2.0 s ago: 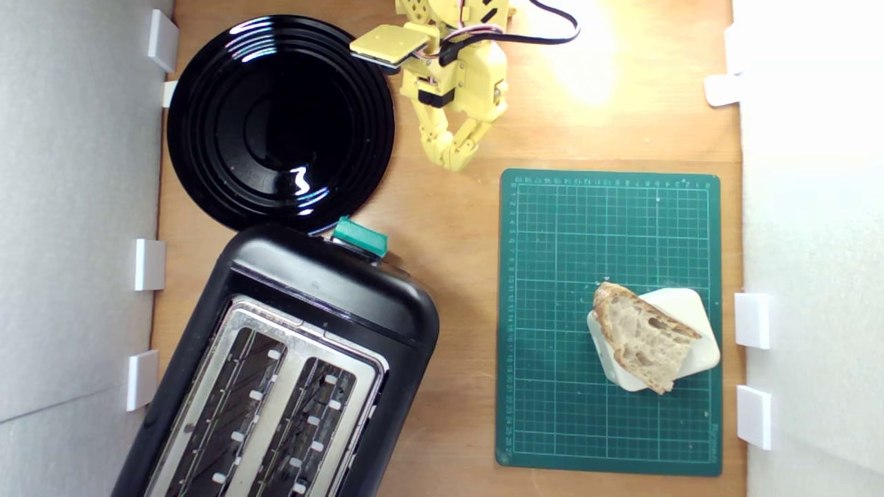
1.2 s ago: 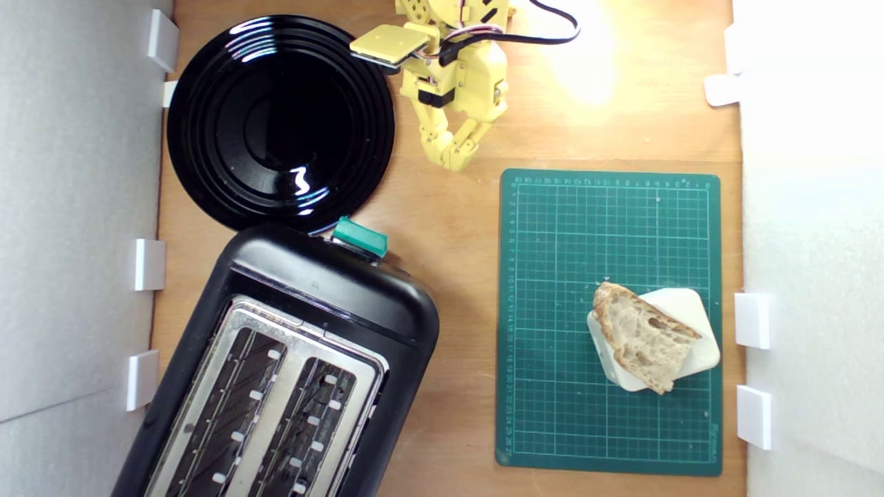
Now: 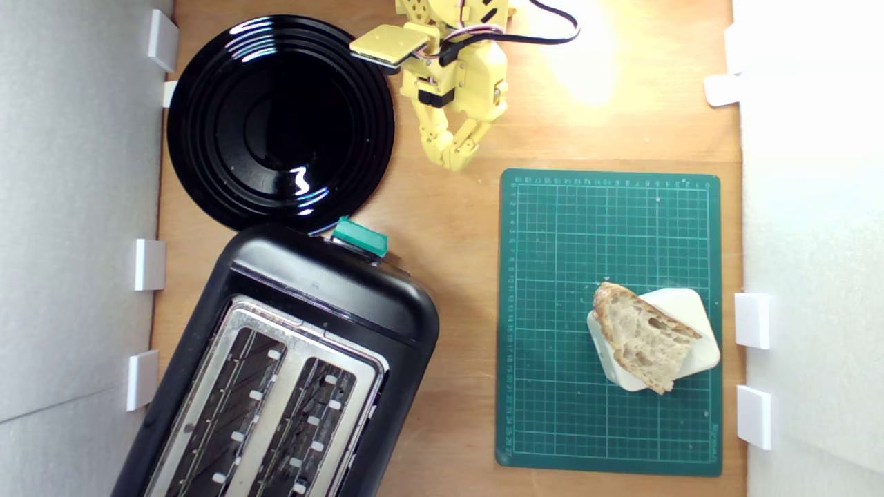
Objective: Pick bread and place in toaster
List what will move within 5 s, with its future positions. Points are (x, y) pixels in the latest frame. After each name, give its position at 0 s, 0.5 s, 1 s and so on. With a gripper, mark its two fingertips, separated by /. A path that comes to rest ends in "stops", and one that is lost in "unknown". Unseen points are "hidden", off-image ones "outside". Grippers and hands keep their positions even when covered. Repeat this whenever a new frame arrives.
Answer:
yellow robot gripper: (446, 167)/(454, 170) (446, 167)/(454, 170) (446, 167)/(454, 170) (446, 175)/(455, 179) (446, 189)/(456, 193) (474, 231)/(482, 234) (503, 253)/(510, 256) (538, 257)/(546, 260) (559, 250)/(576, 257) (565, 251)/(597, 266) (575, 257)/(610, 271)

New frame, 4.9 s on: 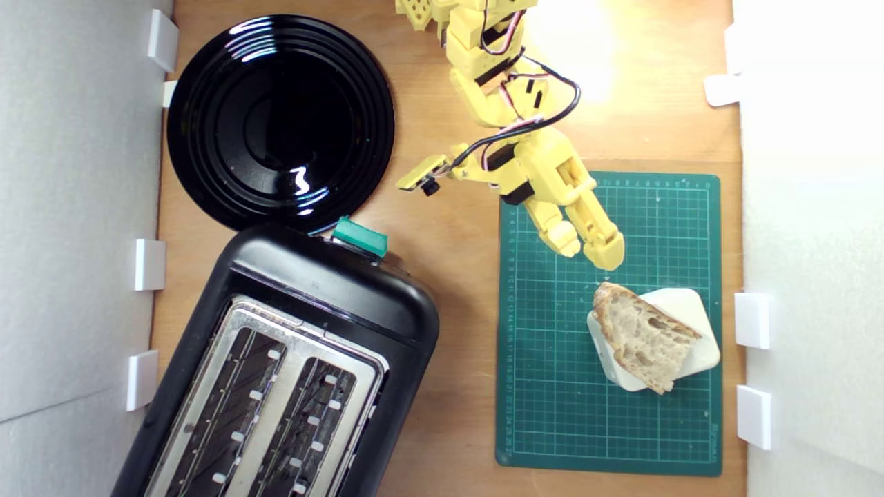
slice of bread: (644, 337) (644, 337) (644, 337) (644, 337) (644, 337) (644, 337) (644, 337) (644, 338) (642, 344) (641, 348) (647, 364)
yellow robot gripper: (573, 254)/(609, 268) (580, 269)/(615, 284) (586, 282)/(620, 295) (593, 289)/(630, 300) (594, 289)/(635, 298) (598, 294)/(642, 303) (595, 301)/(639, 310) (598, 301)/(639, 310) (598, 305)/(628, 313) (597, 308)/(620, 316) (597, 315)/(629, 323)

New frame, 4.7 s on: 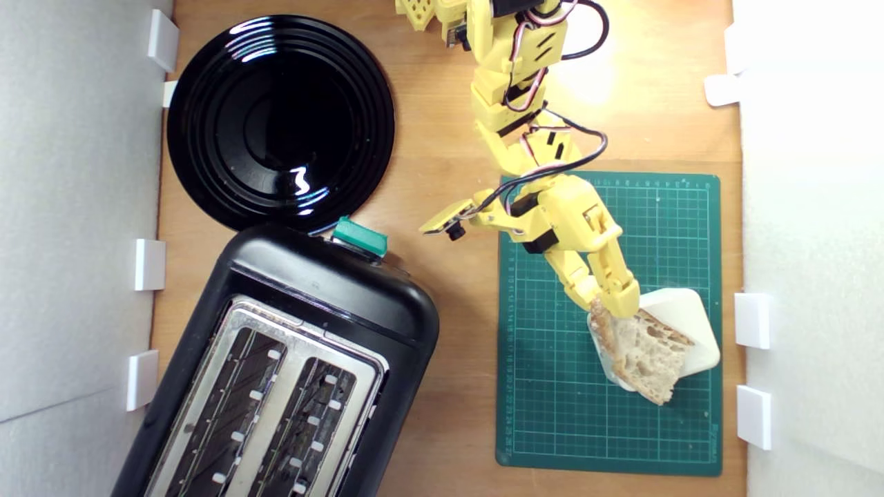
slice of bread: (641, 348) (651, 374) (661, 400) (667, 422) (612, 421) (391, 400) (255, 376) (231, 363) (208, 350) (214, 350) (227, 353)
yellow robot gripper: (597, 308)/(620, 316) (597, 319)/(635, 327) (598, 331)/(650, 338) (597, 341)/(666, 347) (551, 341)/(642, 347) (362, 306)/(444, 326) (247, 275)/(319, 307) (224, 276)/(288, 310) (202, 277)/(258, 313) (208, 285)/(258, 319) (221, 295)/(266, 326)

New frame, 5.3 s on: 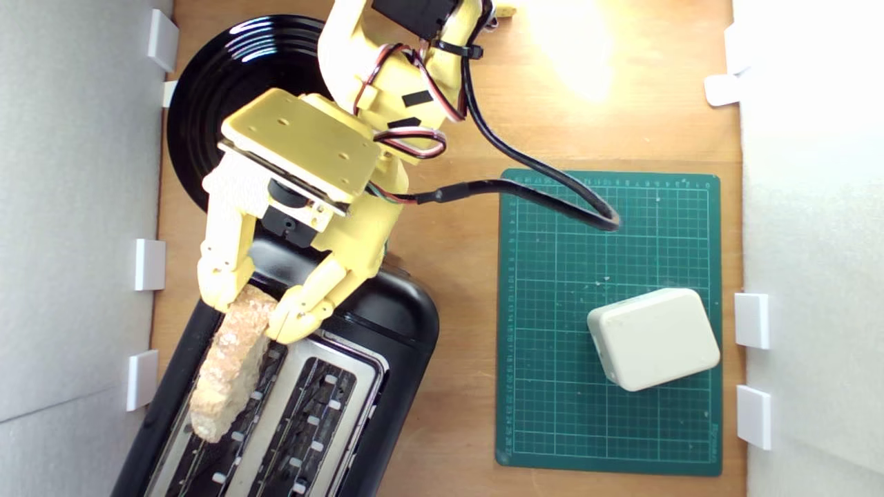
slice of bread: (232, 363) (243, 393) (238, 402) (243, 405) stops
yellow robot gripper: (228, 309)/(272, 338) (236, 349)/(278, 374) (226, 360)/(272, 388) (198, 356)/(263, 393) (248, 322)/(313, 351) (349, 267)/(402, 279) (433, 221)/(472, 219) (443, 208)/(472, 208) (453, 195)/(472, 197) (462, 184)/(473, 186) (464, 176)/(474, 179)

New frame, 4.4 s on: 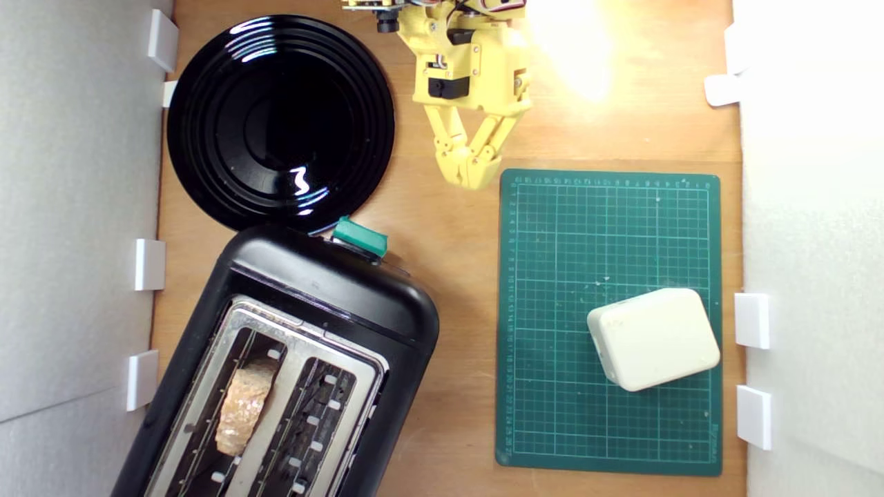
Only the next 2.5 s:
yellow robot gripper: (461, 185)/(472, 188) (463, 178)/(474, 180) (465, 170)/(475, 173) (467, 163)/(477, 166) stops

